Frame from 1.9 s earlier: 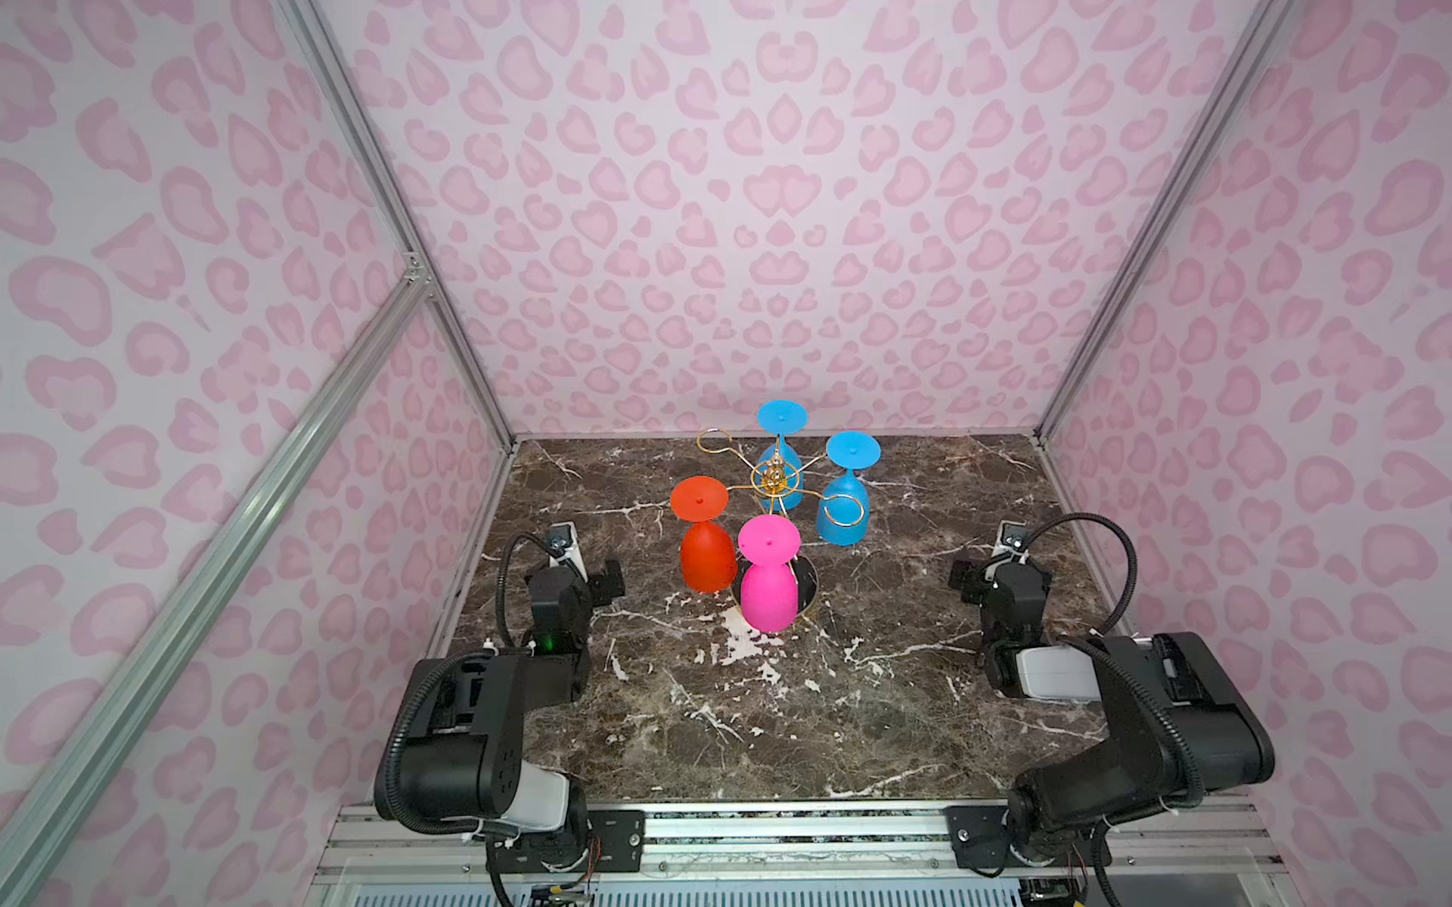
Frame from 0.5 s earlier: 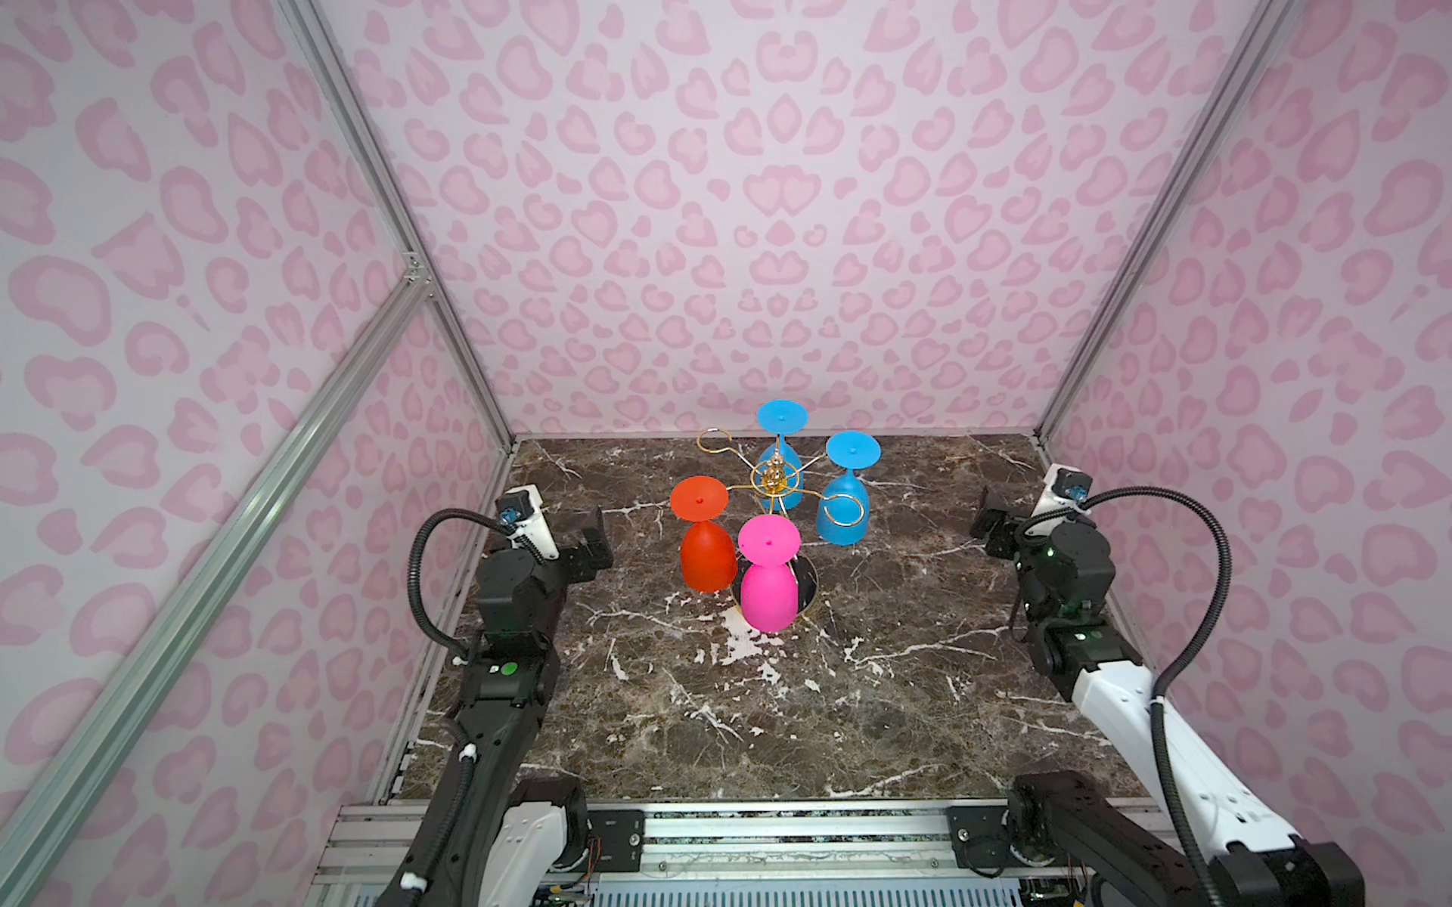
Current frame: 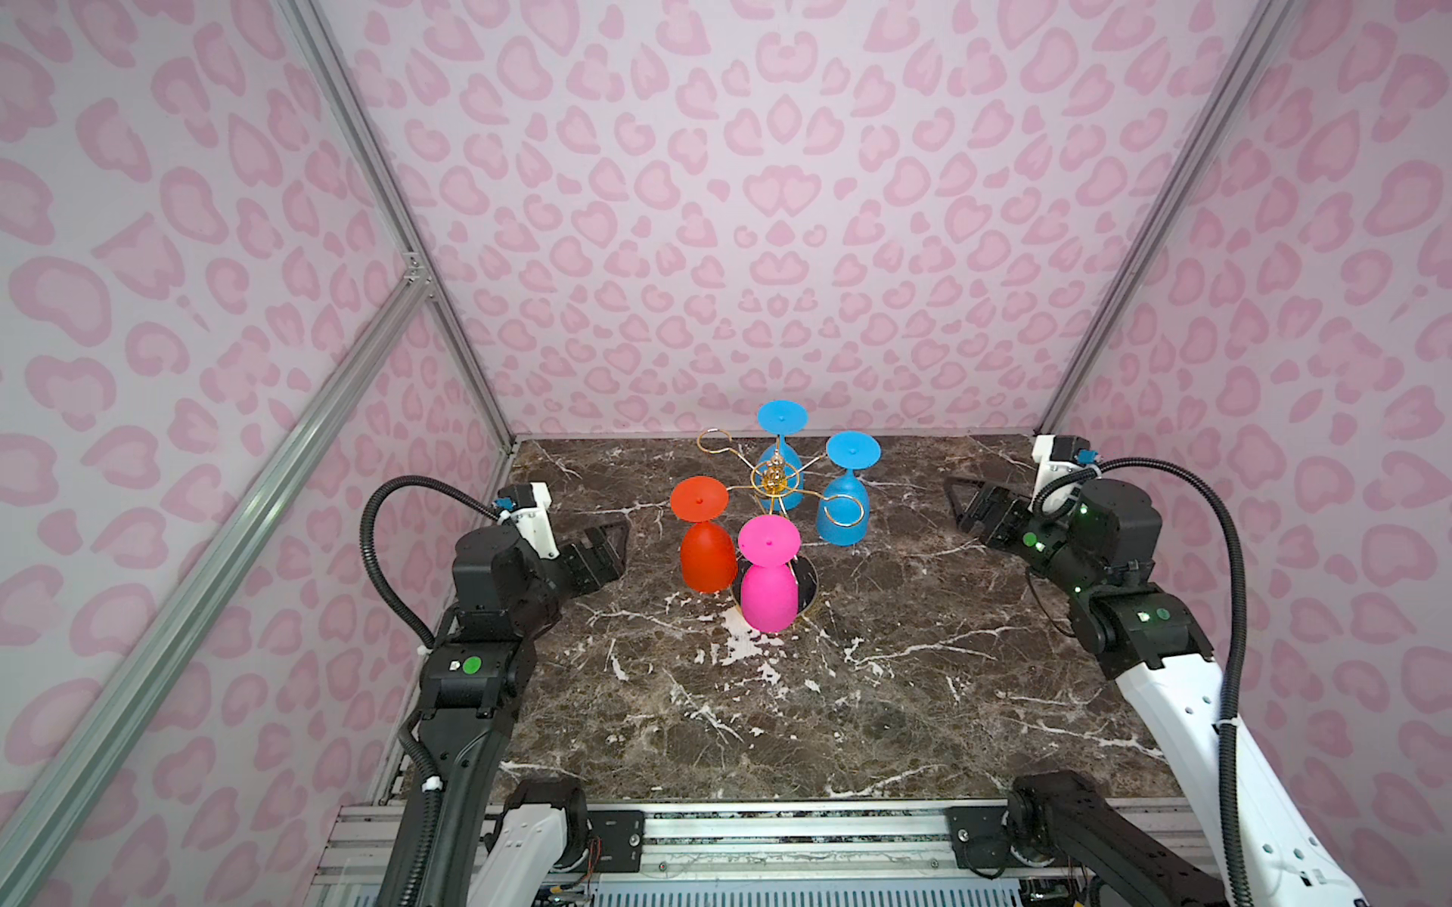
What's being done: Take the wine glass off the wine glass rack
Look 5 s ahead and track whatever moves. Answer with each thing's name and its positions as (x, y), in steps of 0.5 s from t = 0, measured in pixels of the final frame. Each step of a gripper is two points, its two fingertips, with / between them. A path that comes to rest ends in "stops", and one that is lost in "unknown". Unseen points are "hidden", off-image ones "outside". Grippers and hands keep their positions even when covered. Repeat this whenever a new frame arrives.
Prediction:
robot's left gripper: (577, 532)/(622, 519) (623, 532)/(645, 505) (654, 525)/(663, 487) (683, 510)/(688, 486) (685, 511)/(689, 495) (687, 510)/(688, 501) (687, 508)/(688, 505) (688, 505)/(688, 504) (689, 505)/(689, 505) (694, 498)/(694, 498) (702, 496)/(702, 496)
robot's right gripper: (947, 480)/(991, 495) (927, 501)/(966, 515) (920, 508)/(959, 524) (921, 515)/(959, 532) (921, 519)/(959, 536) stops

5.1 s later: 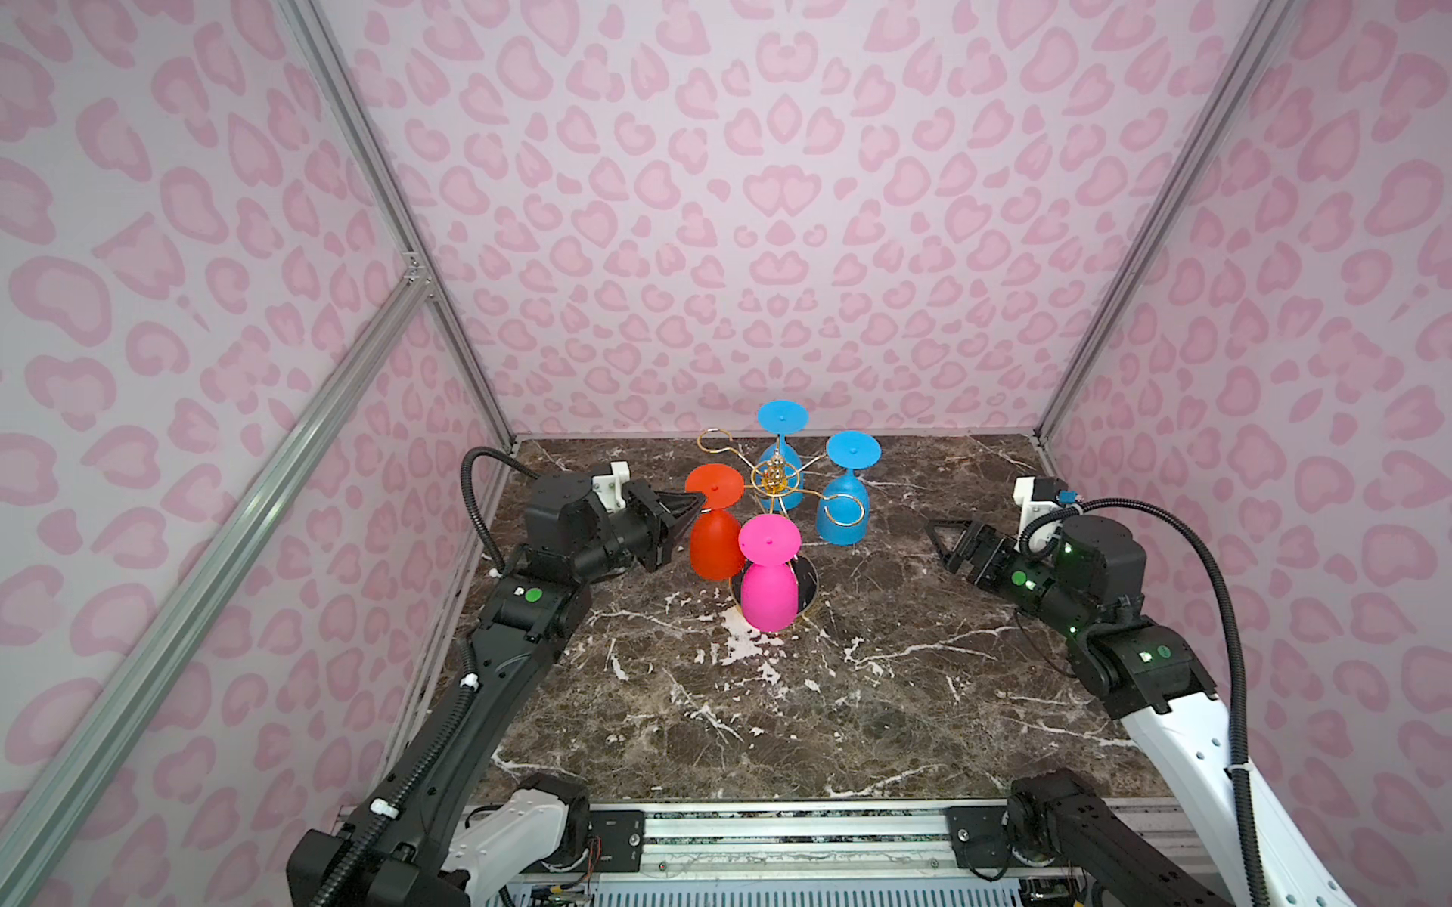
red wine glass: (715, 524) (719, 517) (721, 503) (721, 494) (690, 484) (664, 483) (663, 460) (714, 443) (769, 444) (808, 468) (829, 488)
robot's left gripper: (703, 493)/(703, 493) (706, 486)/(706, 486) (709, 473)/(709, 473) (710, 464)/(710, 463) (677, 453)/(677, 453) (657, 466)/(657, 466) (649, 458)/(649, 458) (717, 496)/(717, 497) (769, 525)/(769, 526) (802, 562)/(802, 563) (818, 578)/(818, 579)
robot's right gripper: (928, 523)/(966, 543) (927, 523)/(965, 543) (928, 524)/(966, 544) (930, 524)/(968, 544) (929, 523)/(967, 543) (925, 515)/(965, 530) (898, 490)/(932, 496) (874, 452)/(886, 448) (854, 465)/(859, 461) (838, 463)/(849, 460) (831, 454)/(841, 450)

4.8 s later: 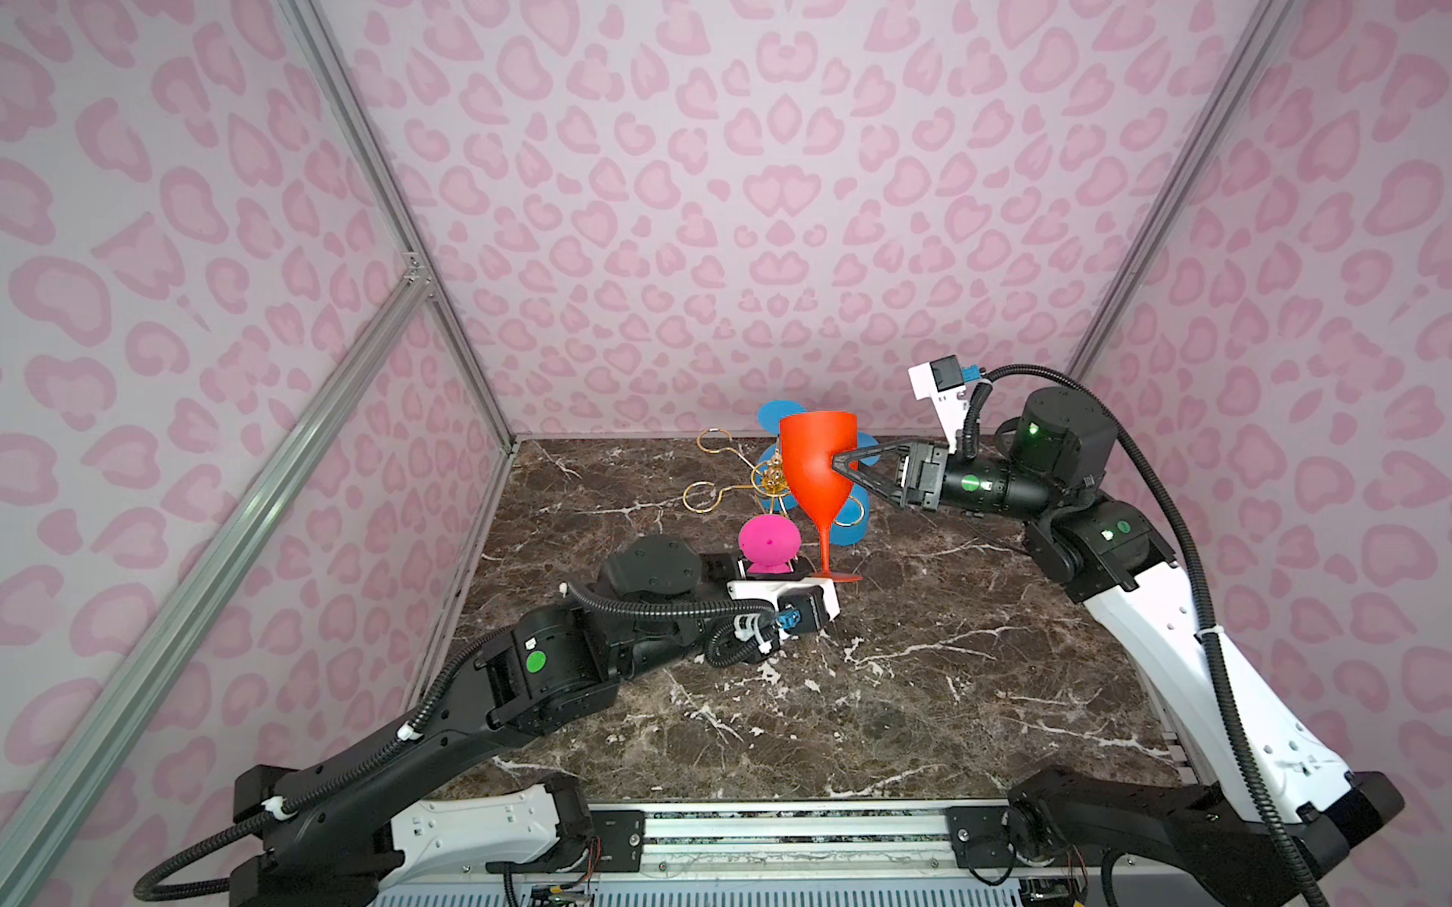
red wine glass: (821, 483) (837, 494) (846, 503) (846, 507) (845, 505) (885, 494) (938, 525) (941, 546) (917, 543) (898, 540) (896, 540)
robot's left gripper: (809, 571)/(809, 572) (828, 586)/(828, 586) (829, 592)/(829, 592) (829, 592)/(829, 592) (822, 576)/(827, 608) (786, 565)/(800, 610) (732, 564)/(756, 607) stops
robot's right gripper: (834, 461)/(845, 458) (823, 456)/(834, 452) (817, 466)/(829, 460) (819, 466)/(832, 461) (822, 464)/(836, 458) (846, 460)/(863, 450) (918, 496)/(962, 482) (921, 533)/(972, 526) (888, 516)/(939, 513) (878, 517)/(929, 516) (876, 514)/(927, 514)

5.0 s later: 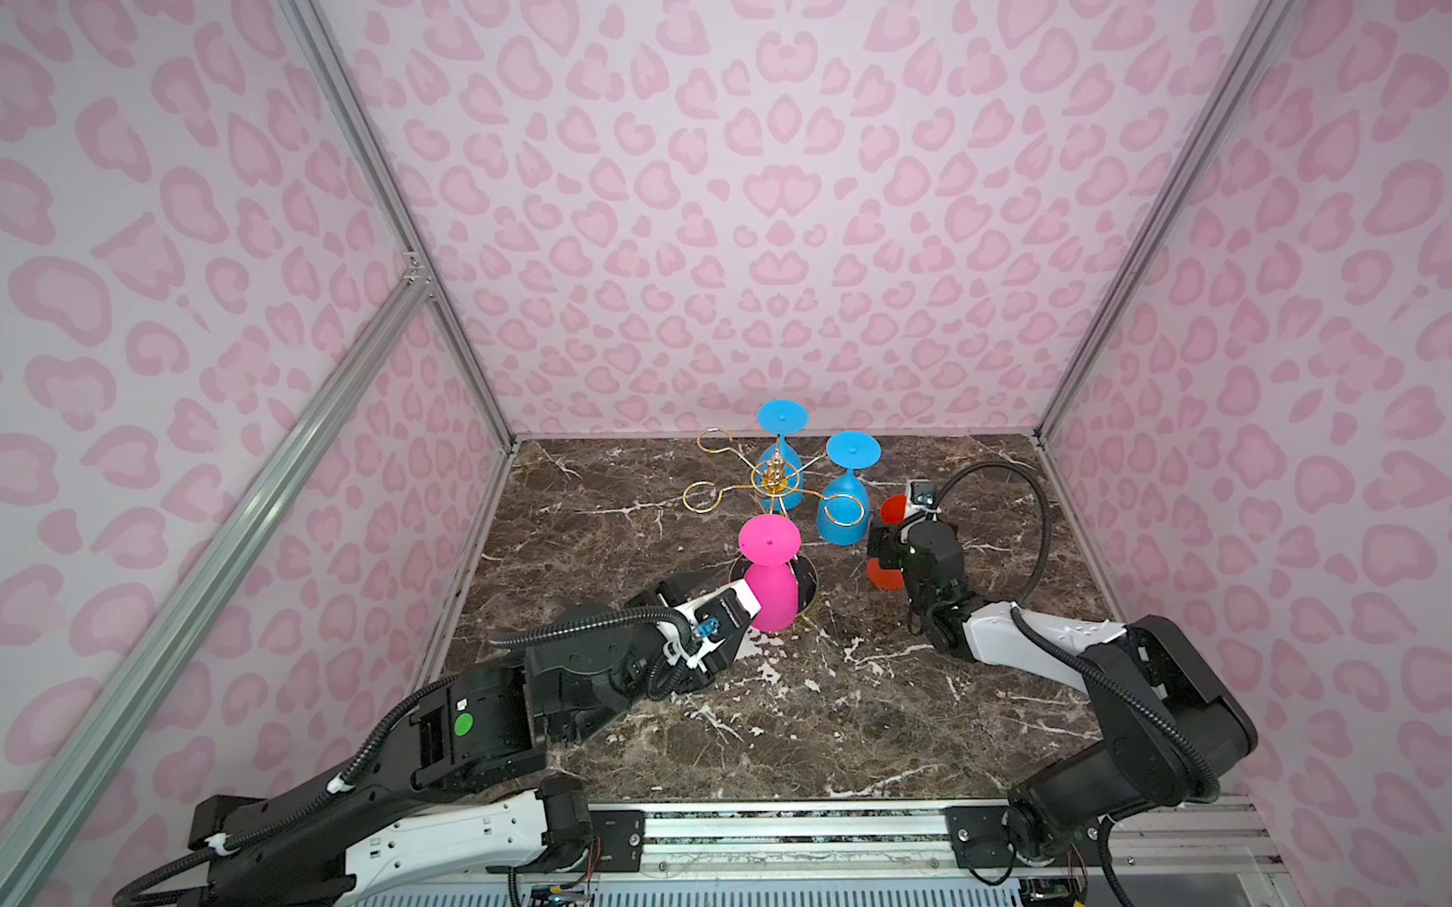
robot's left gripper: (726, 568)/(753, 608) (723, 569)/(750, 610) (717, 571)/(745, 611) (715, 570)/(744, 610) (673, 551)/(717, 576) (651, 548)/(695, 553) (656, 550)/(701, 544) (646, 551)/(689, 543) stops
robot's right gripper: (877, 514)/(928, 515) (878, 514)/(936, 515) (888, 507)/(948, 509) (898, 484)/(961, 486) (942, 480)/(1013, 482) (910, 497)/(945, 503) (830, 521)/(847, 531) (807, 533)/(817, 542) (796, 533)/(803, 542) (791, 532)/(795, 539) (788, 535)/(791, 540)

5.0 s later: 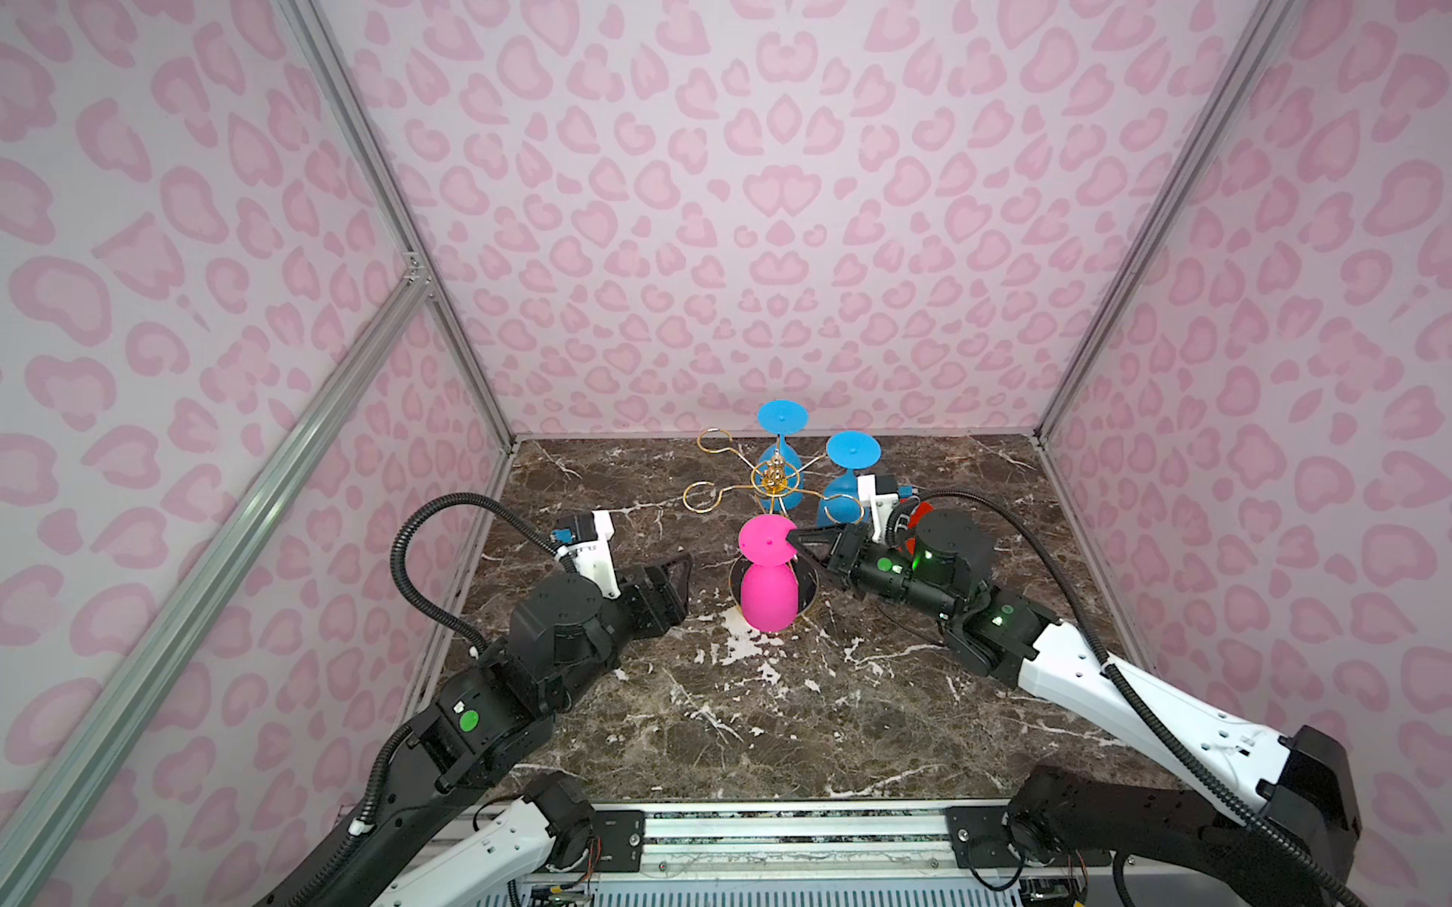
pink wine glass: (769, 576) (769, 569) (770, 565) (771, 560) (769, 552) (767, 544) (763, 540) (758, 537) (750, 535) (736, 538) (729, 544)
robot's left gripper: (645, 561)/(687, 552) (642, 563)/(684, 555) (639, 566)/(681, 557) (635, 570)/(676, 561) (631, 572)/(671, 562) (628, 572)/(667, 563) (626, 573)/(666, 563) (623, 574)/(662, 565) (621, 577)/(661, 567) (616, 579)/(655, 569) (609, 583)/(644, 568)
robot's right gripper: (788, 535)/(791, 540) (789, 537)/(789, 538) (792, 531)/(792, 532) (795, 525)/(795, 526) (795, 517)/(795, 518) (791, 510)/(791, 511) (786, 506)/(787, 507) (785, 506)/(786, 507) (776, 502)/(776, 503) (761, 502)/(761, 503) (750, 517)/(750, 518)

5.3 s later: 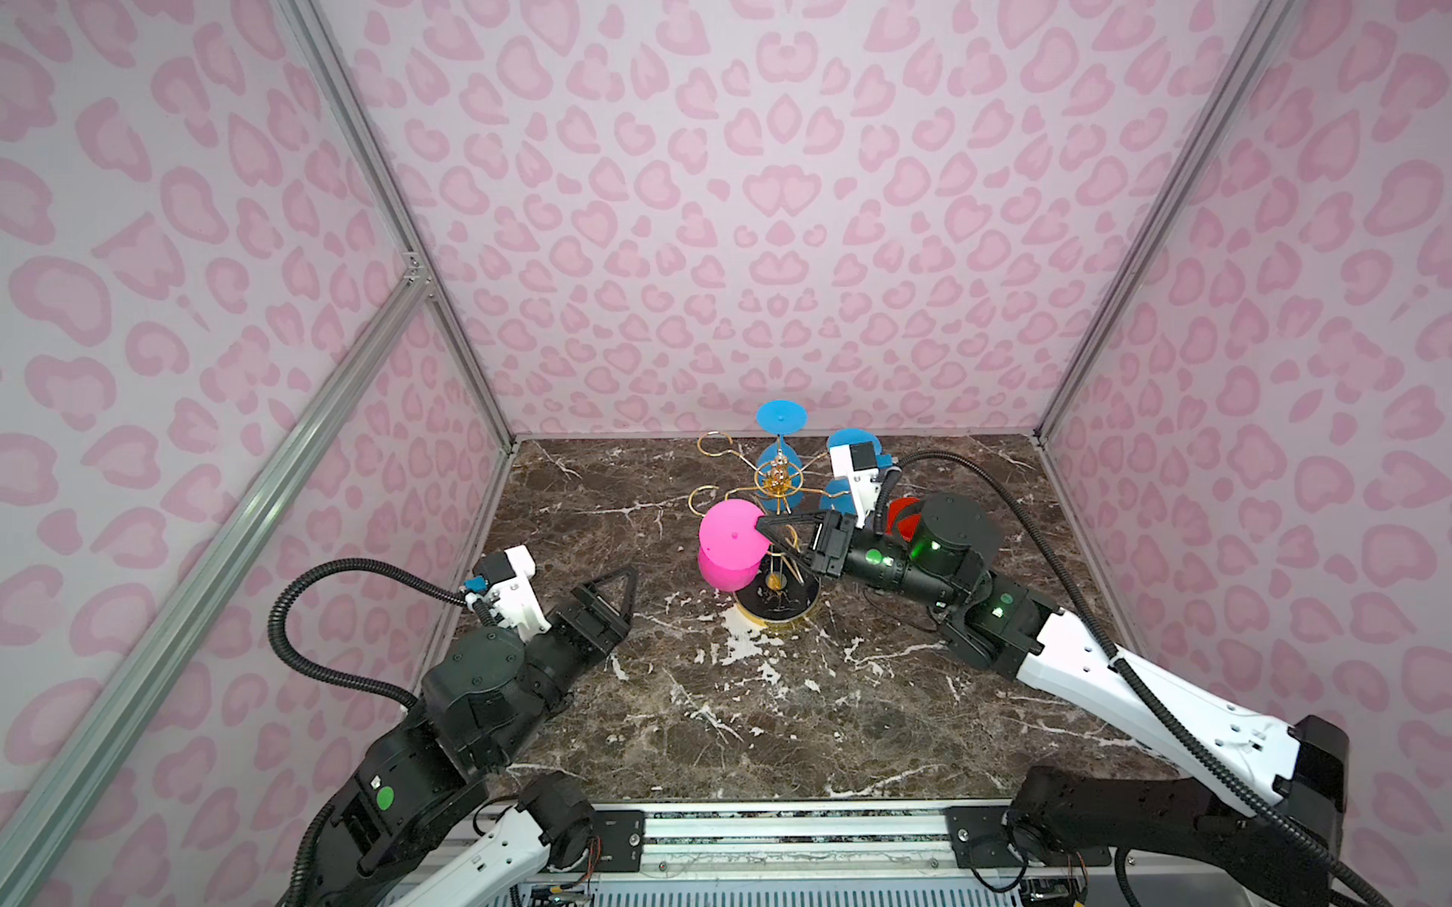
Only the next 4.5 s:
pink wine glass: (731, 546) (735, 551) (728, 560) (708, 596) (699, 555) (729, 504) stops
robot's left gripper: (609, 587)/(632, 566) (653, 583)/(661, 557) (646, 593)/(649, 568) (636, 602)/(640, 577) (613, 585)/(614, 564) (704, 544)/(721, 539) (739, 555)/(758, 557) (751, 559)/(764, 561) stops
robot's right gripper: (759, 521)/(760, 522) (762, 533)/(762, 532) (751, 550)/(752, 549) (728, 588)/(728, 587) (724, 607)/(724, 605) (757, 589)/(757, 586) (766, 600)/(766, 597) stops

